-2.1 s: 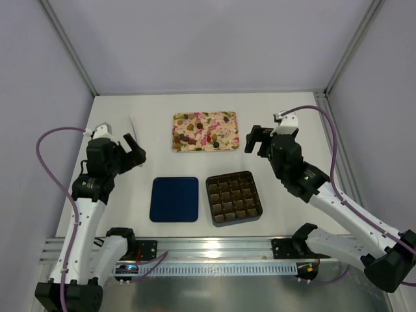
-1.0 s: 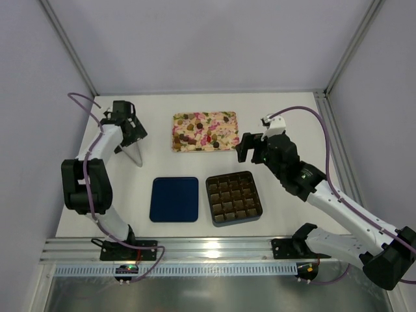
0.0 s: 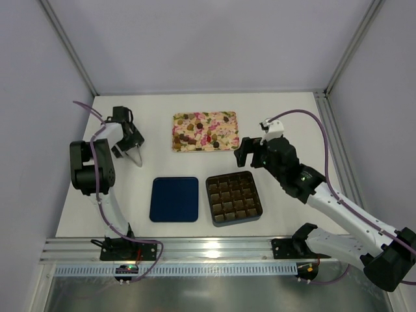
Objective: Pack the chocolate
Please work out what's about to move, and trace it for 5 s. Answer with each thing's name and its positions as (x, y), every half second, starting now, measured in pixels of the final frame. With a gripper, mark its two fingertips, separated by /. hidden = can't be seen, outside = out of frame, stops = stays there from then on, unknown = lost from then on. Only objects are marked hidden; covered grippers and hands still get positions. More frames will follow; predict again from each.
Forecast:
metal tongs: (132, 142) (135, 144) (139, 132) (145, 139) (163, 142) (171, 147) (170, 151) (172, 154) (172, 154) (172, 151) (176, 152)
robot's left gripper: (123, 156)/(139, 146) (130, 152)/(140, 147) (134, 143)/(145, 138) (137, 146)/(148, 143) (159, 149)/(168, 148) (165, 152)/(173, 152) (166, 156)/(174, 156) (167, 157)/(175, 157) (169, 158)/(175, 158) (169, 151)/(175, 151) (170, 152)/(177, 152)
robot's right gripper: (235, 151)/(258, 148) (234, 153)/(256, 150) (234, 153)/(256, 150) (234, 153)/(256, 150) (233, 154)/(256, 151) (233, 155)/(255, 152) (234, 158)/(256, 155) stops

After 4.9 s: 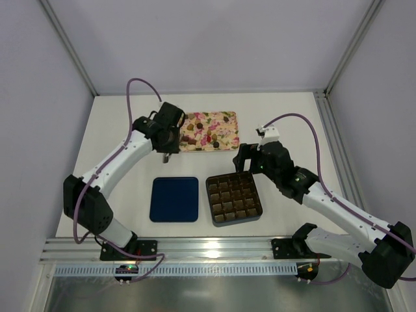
metal tongs: (172, 149) (187, 160) (196, 189) (196, 195) (197, 182) (188, 159) (186, 153) (185, 150) (186, 149) (188, 145) (192, 145)
caramel-coloured chocolate: hidden (203, 148) (211, 174) (211, 182) (212, 185) stops
robot's left gripper: (169, 151)/(175, 152) (181, 160)/(188, 161) (190, 192)/(197, 194) (191, 198)/(198, 200) (190, 196)/(199, 199) (179, 159)/(189, 161) (176, 153)/(186, 155) (179, 152)/(188, 153) (182, 152)/(190, 154) (184, 142)/(191, 144) (186, 146)/(192, 147)

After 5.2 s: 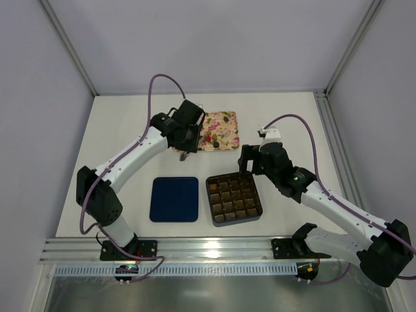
metal tongs: (193, 146) (210, 171) (213, 186) (211, 191) (209, 194) (207, 189) (193, 153) (193, 144) (195, 145) (195, 145) (195, 139)
brown rectangular chocolate: hidden (223, 159) (227, 173) (224, 178) (223, 183) stops
robot's left gripper: (189, 150)/(195, 151) (203, 172)/(210, 174) (207, 188)/(214, 191) (206, 194)/(213, 196) (204, 195)/(213, 198) (203, 192)/(212, 195) (187, 156)/(196, 157) (188, 146)/(196, 147) (190, 146)/(198, 148) (191, 146)/(197, 147) (193, 142)/(198, 143)
robot's right gripper: (240, 161)/(262, 159) (249, 156)/(273, 156) (251, 155)/(274, 155) (251, 156)/(275, 156) (251, 157)/(274, 157) (251, 157)/(275, 157) (251, 156)/(274, 156) stops

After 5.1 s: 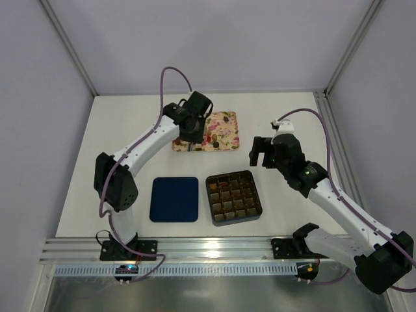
metal tongs: (196, 137) (204, 150) (217, 177) (219, 181) (219, 183) (220, 182) (209, 151) (201, 135) (200, 140) (201, 144) (201, 145)
white chocolate: hidden hidden (232, 168) (233, 172) (234, 176) (233, 181) stops
robot's left gripper: (194, 141)/(199, 142) (201, 154)/(207, 155) (212, 181)/(217, 183) (214, 184)/(220, 187) (214, 185)/(221, 188) (214, 184)/(222, 188) (204, 154)/(213, 156) (194, 140)/(203, 142) (194, 144)/(203, 145) (195, 146)/(203, 148) (196, 147)/(204, 149)

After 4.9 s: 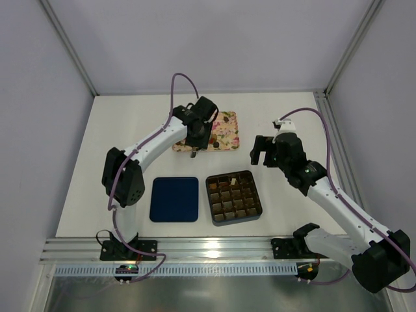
metal tongs: (202, 146) (201, 143) (201, 145) (201, 145) (201, 146) (201, 145) (200, 143) (208, 149) (227, 173) (232, 185) (231, 182)
red chocolate: hidden hidden hidden hidden hidden hidden hidden hidden (240, 163) (245, 174) hidden
robot's left gripper: (196, 147)/(204, 149) (196, 146)/(204, 147) (197, 147)/(205, 148) (197, 148)/(204, 150) (197, 149)/(204, 150) (197, 149)/(202, 150) (198, 144)/(203, 145) (205, 148)/(210, 150) (223, 178)/(228, 180) (227, 187)/(232, 189) (225, 186)/(232, 190)
robot's right gripper: (252, 153)/(274, 153) (252, 153)/(274, 154) (252, 154)/(275, 154) (252, 154)/(275, 155) (252, 155)/(275, 155) (252, 155)/(275, 155) (253, 155)/(275, 155) (255, 152)/(278, 153) (264, 150)/(288, 152) stops

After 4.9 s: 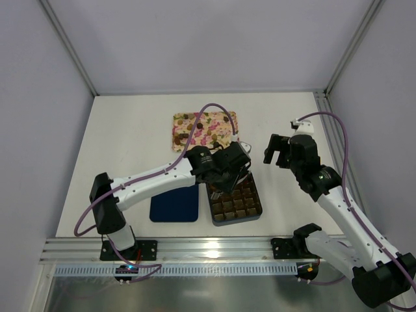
metal tongs: (231, 185) (227, 164) (214, 140) (214, 143) (215, 146) (216, 146) (217, 141) (215, 140) (206, 158) (198, 185) (196, 196)
light brown chocolate: (214, 137) hidden hidden hidden hidden hidden hidden hidden (217, 150) (216, 174) (215, 185)
robot's left gripper: (225, 186)/(232, 190) (223, 176)/(231, 180) (207, 141)/(216, 143) (206, 145)/(215, 148) (209, 148)/(218, 151) (211, 149)/(217, 152) (213, 142)/(219, 144) (209, 144)/(215, 146) (200, 161)/(206, 163) (194, 188)/(199, 190) (189, 203)/(194, 206)

